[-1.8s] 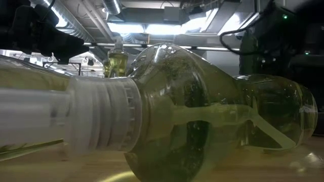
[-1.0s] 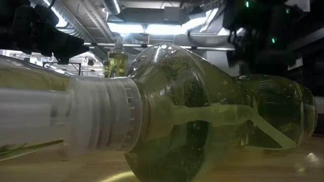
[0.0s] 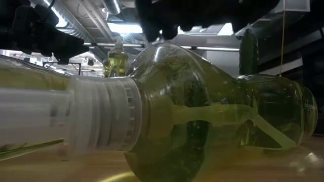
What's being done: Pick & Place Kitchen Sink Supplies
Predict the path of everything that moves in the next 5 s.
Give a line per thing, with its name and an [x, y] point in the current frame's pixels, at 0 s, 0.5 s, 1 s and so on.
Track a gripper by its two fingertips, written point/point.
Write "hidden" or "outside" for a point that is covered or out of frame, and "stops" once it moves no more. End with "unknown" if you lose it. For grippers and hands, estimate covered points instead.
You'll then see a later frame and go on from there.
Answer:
clear and black soap dish wand: [165, 30] [119, 43] hidden hidden hidden hidden hidden hidden hidden hidden hidden
robot's right gripper: [134, 6]/[133, 10] [110, 47]/[110, 53] [138, 22]/[133, 37] [198, 21]/[191, 35] [233, 31]/[225, 44] [250, 41]/[242, 53] [258, 43]/[249, 54] [256, 38]/[247, 49] stops

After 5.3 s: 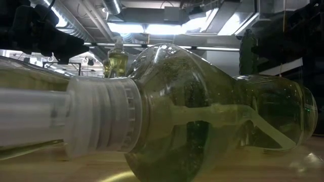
robot's left gripper: [89, 48]/[84, 42] [90, 36]/[86, 30] [89, 31]/[84, 23] [98, 41]/[93, 34] [104, 47]/[102, 37] [101, 76]/[102, 67] [103, 89]/[106, 84] [106, 87]/[111, 81] [106, 97]/[112, 91] [97, 103]/[102, 98] [96, 108]/[99, 105]

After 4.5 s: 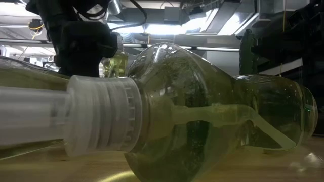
black loop-handled brush: hidden hidden [101, 66] [97, 55] hidden [30, 31] [24, 48] [20, 47] [17, 55] [14, 56] [14, 56]
robot's left gripper: [97, 103]/[102, 98] [96, 108]/[99, 105] [110, 86]/[112, 81] [116, 17]/[116, 8] outside [14, 50]/[15, 43] [6, 58]/[6, 52] outside [1, 65]/[3, 55] [15, 51]/[19, 38] [59, 40]/[60, 31]

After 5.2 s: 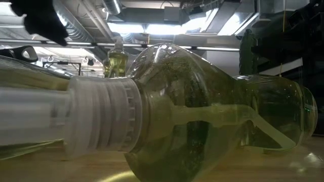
robot's left gripper: [68, 45]/[69, 37] [100, 69]/[100, 65] [107, 93]/[105, 93] [105, 103]/[101, 106] [103, 105]/[100, 107] [112, 90]/[105, 91] [115, 92]/[108, 94] [111, 110]/[104, 115] [104, 119]/[96, 123] [104, 87]/[100, 89] [101, 8]/outside

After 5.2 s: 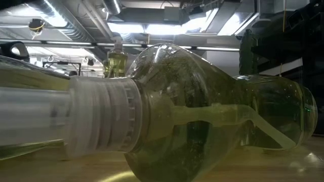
black loop-handled brush: [10, 52] [11, 52] [15, 53] [17, 56] [8, 59] [8, 59] hidden hidden hidden hidden hidden
white-bristled dish brush: hidden [24, 9] [23, 21] [26, 23] [14, 24] [8, 35] [6, 42] [5, 42] [5, 41] [10, 43] [16, 44]
robot's left gripper: outside outside outside outside outside outside outside outside outside [37, 58]/[37, 58] [117, 53]/[117, 53]

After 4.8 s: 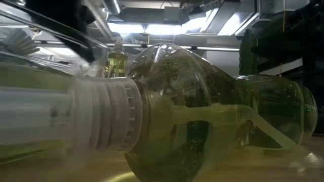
clear and black soap dish wand: hidden hidden hidden hidden hidden hidden hidden [102, 5] [32, 7] [29, 22] [28, 39]
clear plastic bin: [43, 68] [51, 68] [51, 68] [51, 68] [52, 68] [52, 68] [49, 68] [40, 68] stops
robot's left gripper: [95, 59]/[95, 59] [134, 53]/[134, 53] [185, 68]/[189, 66] [167, 101]/[173, 99] [162, 112]/[167, 112] [161, 122]/[165, 123] [159, 89]/[163, 90] outside [24, 17]/[4, 9] outside outside

